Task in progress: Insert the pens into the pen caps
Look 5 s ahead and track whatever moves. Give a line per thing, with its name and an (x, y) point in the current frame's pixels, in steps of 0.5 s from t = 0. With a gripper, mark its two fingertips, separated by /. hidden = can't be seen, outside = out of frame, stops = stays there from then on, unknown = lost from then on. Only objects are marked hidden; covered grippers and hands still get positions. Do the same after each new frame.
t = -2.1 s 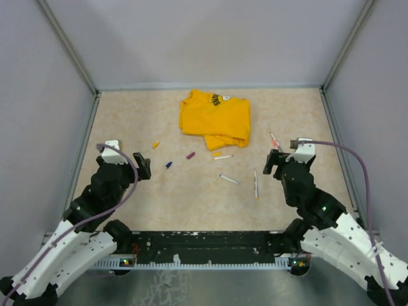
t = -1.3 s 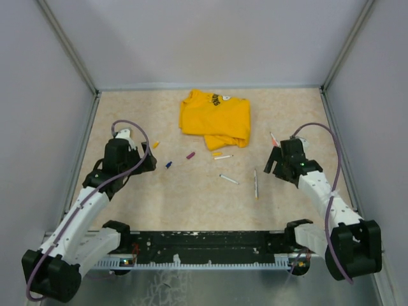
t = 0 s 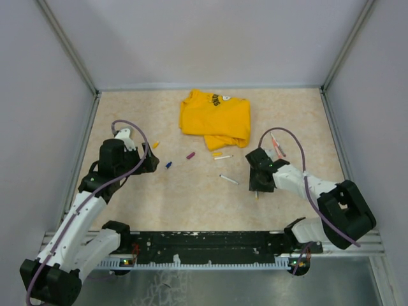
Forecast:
white pen with yellow end: (256, 184) (256, 184) (256, 184) hidden (233, 169) (210, 172) (195, 169) (194, 167) (193, 166) (190, 163) (177, 162)
robot's left gripper: (138, 162)/(157, 160) (138, 162)/(157, 160) (138, 162)/(157, 160) (136, 162)/(155, 159) (159, 168)/(176, 165) (185, 172)/(199, 170) (190, 175)/(201, 174) (194, 174)/(199, 173) (197, 173)/(197, 173) (195, 170)/(195, 170) (178, 168)/(178, 168)
robot's right gripper: (253, 190)/(262, 190) (252, 192)/(258, 192) (256, 195)/(258, 196) (252, 187)/(253, 188) (232, 179)/(233, 179) (208, 185)/(209, 185) (195, 182)/(196, 182) (193, 180)/(194, 180) (193, 180)/(194, 180) (194, 179)/(202, 178) (218, 183)/(228, 183)

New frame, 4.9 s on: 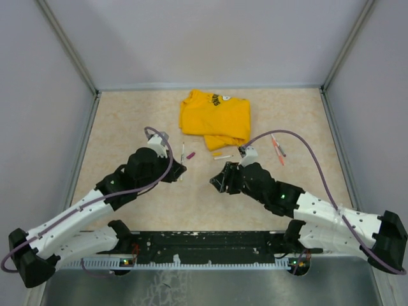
white pen with yellow end: (182, 161) (162, 164) (158, 166) (156, 168) (155, 166) (158, 157) (161, 149) (168, 146) stops
robot's left gripper: (185, 168)/(185, 168) (164, 170)/(164, 170) (158, 172)/(158, 172) (158, 173)/(158, 173) (158, 171)/(158, 171) (161, 161)/(161, 161) (160, 152)/(160, 152) (171, 151)/(171, 151) stops
robot's right gripper: (211, 180)/(220, 179) (233, 190)/(243, 191) (239, 193)/(250, 194) (243, 183)/(256, 184) (234, 168)/(246, 169) (216, 156)/(228, 155) (209, 152)/(221, 150) (210, 155)/(222, 153) (210, 155)/(220, 153) (214, 157)/(221, 155) (209, 173)/(214, 168)

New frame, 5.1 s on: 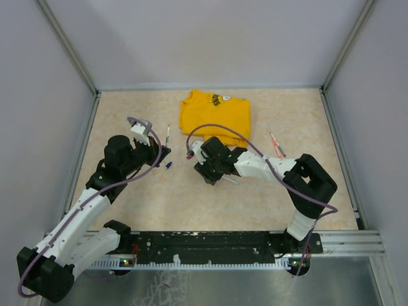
robot's right gripper: (207, 180)/(211, 174) (208, 194)/(210, 186) (207, 198)/(211, 186) (202, 187)/(212, 174) (209, 182)/(223, 180) (209, 184)/(223, 184) (206, 187)/(215, 178) (206, 194)/(212, 183) (208, 196)/(213, 185) (209, 193)/(213, 186) (214, 179)/(222, 176)

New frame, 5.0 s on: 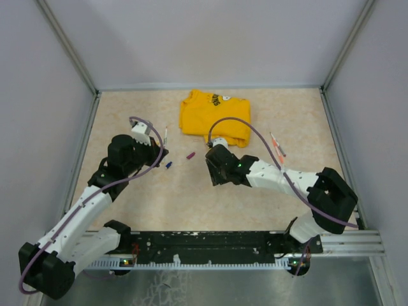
robot's right gripper: (213, 179)/(221, 176) (221, 187)/(230, 188) (221, 191)/(232, 192) (221, 190)/(235, 189) (218, 191)/(228, 181) (220, 196)/(226, 185) (222, 196)/(226, 187) (224, 194)/(226, 189) (226, 191)/(228, 189) (229, 191)/(232, 189) (228, 191)/(232, 189)

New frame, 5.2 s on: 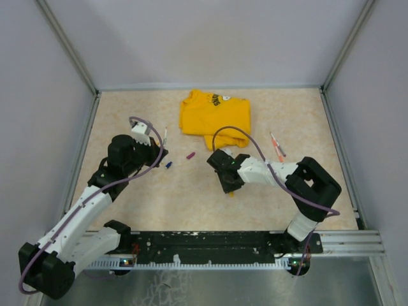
white pen with yellow end: (164, 147) (165, 145) (167, 145) (173, 147) (191, 158) (204, 168) stops
yellow pen cap: (231, 193) (231, 193) hidden (222, 162) (219, 151) (217, 145) (215, 146) (214, 148) (213, 150) (211, 152) (210, 154)
robot's left gripper: (166, 151)/(166, 151) (166, 148)/(166, 148) (169, 149)/(169, 149) (176, 153)/(176, 153) (197, 168)/(197, 168) (206, 174)/(206, 174) stops
robot's right gripper: (229, 191)/(231, 190) (227, 183)/(229, 183) (222, 165)/(225, 165) (222, 155)/(225, 155) (221, 145)/(223, 145) (221, 138)/(222, 138) (219, 139)/(220, 139) (217, 141)/(218, 141) (216, 143)/(217, 142) (213, 145)/(214, 145) (210, 150)/(211, 149)

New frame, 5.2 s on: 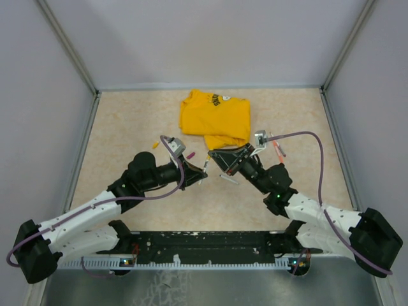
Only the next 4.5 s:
white pen with yellow end: (205, 169) (205, 167) (206, 167) (207, 168) (207, 168) (206, 168) (203, 169) (199, 174) (197, 177) (196, 177)
yellow pen cap: (209, 156) (210, 152) (211, 152) (212, 153) (211, 154) (210, 154) (207, 155) (202, 161) (201, 163) (199, 164)
robot's left gripper: (207, 174)/(207, 174) (207, 172)/(207, 172) (208, 172)/(208, 172) (208, 173)/(208, 173) (209, 173)/(209, 173) (208, 172)/(208, 172) (204, 171)/(204, 171) (201, 176)/(201, 176) (200, 178)/(200, 178) (198, 179)/(198, 179)
robot's right gripper: (210, 151)/(211, 150) (214, 155)/(218, 153) (222, 148)/(228, 146) (212, 141)/(219, 140) (208, 146)/(212, 145) (208, 146)/(209, 146) (202, 147)/(203, 147) (198, 154)/(199, 154) (197, 156)/(197, 156) (195, 158)/(196, 157)

